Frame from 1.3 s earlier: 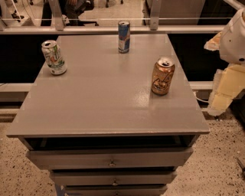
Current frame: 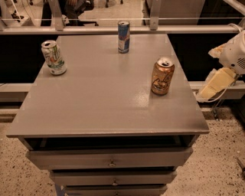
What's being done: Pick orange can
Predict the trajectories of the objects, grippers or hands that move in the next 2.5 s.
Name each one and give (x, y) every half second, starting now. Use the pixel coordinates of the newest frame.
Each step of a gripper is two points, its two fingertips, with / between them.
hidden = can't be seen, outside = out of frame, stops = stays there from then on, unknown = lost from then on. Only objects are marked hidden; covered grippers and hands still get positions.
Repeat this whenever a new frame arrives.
robot gripper: (199, 98)/(210, 53) (184, 93)/(199, 52) (170, 91)/(186, 54) (162, 89)/(176, 59) (154, 88)/(166, 63) (149, 87)/(159, 66)

